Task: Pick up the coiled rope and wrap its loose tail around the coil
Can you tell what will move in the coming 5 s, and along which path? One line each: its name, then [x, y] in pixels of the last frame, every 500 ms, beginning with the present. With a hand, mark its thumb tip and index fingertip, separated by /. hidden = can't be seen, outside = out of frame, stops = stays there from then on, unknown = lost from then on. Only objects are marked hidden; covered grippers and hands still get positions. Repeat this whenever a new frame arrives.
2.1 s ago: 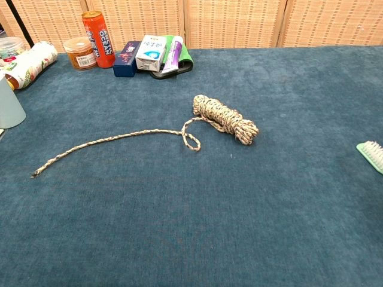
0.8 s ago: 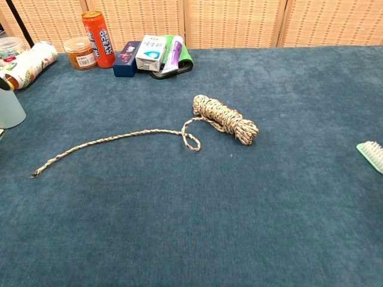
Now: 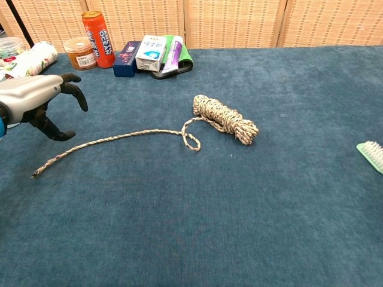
left hand: [75, 133]/[86, 111] [87, 140]/[95, 122] [99, 148]/[104, 136] [98, 146]/[102, 138] [98, 146]/[101, 139] [97, 145]/[100, 140] [96, 145]/[98, 141] [95, 145]/[96, 141] [89, 133]/[90, 129] [79, 102]/[81, 98] [59, 67]/[62, 61]

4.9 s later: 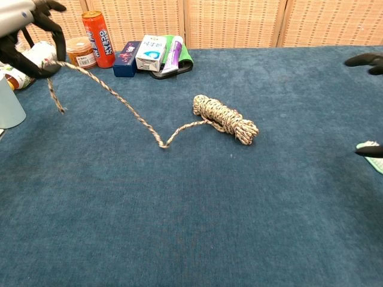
coiled beige rope: [208, 115] [206, 108] [206, 105] [206, 105] [206, 105] [209, 101] [208, 101] [197, 105] [197, 116] [193, 123] [185, 106]
right hand: [355, 151]/[345, 63] [276, 145]/[269, 72] [226, 146]/[225, 84] [221, 139]/[224, 87] [226, 135]/[222, 95] [230, 124]/[229, 100] [227, 119]/[222, 99] [215, 120]/[204, 100] [215, 130]/[199, 110] [212, 138]/[192, 115] [206, 123]/[186, 95]

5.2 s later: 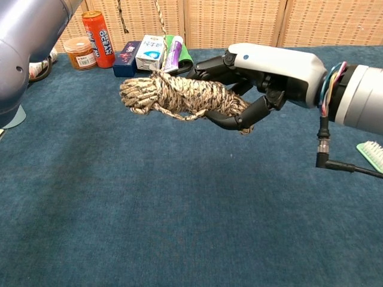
coiled beige rope: [183, 94] [189, 67] [206, 59] [221, 60] [229, 64] [231, 71] [227, 78] [210, 92] [186, 99] [178, 75] [185, 54]
left hand: outside [132, 15]/[135, 12] [130, 36]/[133, 32] [132, 47]/[135, 44] [156, 35]/[159, 30] outside outside outside outside [177, 19]/[178, 14] [160, 32]/[162, 25]
right hand: [205, 113]/[186, 82] [201, 81]/[193, 57] [213, 65]/[211, 53] [227, 62]/[229, 56] [233, 71]/[237, 60] [232, 83]/[238, 67] [228, 93]/[232, 74] [213, 107]/[213, 87] [193, 113]/[184, 90] [186, 85]/[176, 61] [191, 59]/[189, 40]

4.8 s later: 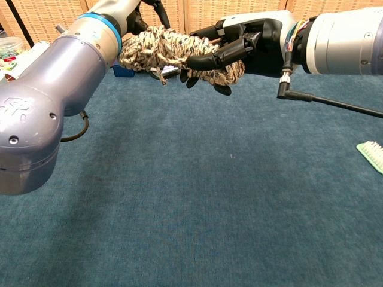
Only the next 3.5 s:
coiled beige rope: [181, 55] [191, 52] [205, 38] [209, 25] [226, 16] [236, 18] [232, 19] [234, 21]
left hand: [164, 33]/[168, 28] [154, 29]/[154, 21] [151, 38]/[151, 32] [151, 52]/[153, 47] [151, 63]/[153, 58] [153, 69]/[154, 63] [155, 71]/[157, 53] [155, 83]/[157, 11]
right hand: [187, 62]/[184, 39] [197, 56]/[197, 40] [208, 38]/[203, 33] [209, 20]/[203, 17] [225, 7]/[217, 6] [236, 9]/[230, 8] [232, 12]/[226, 10] [233, 14]/[227, 13]

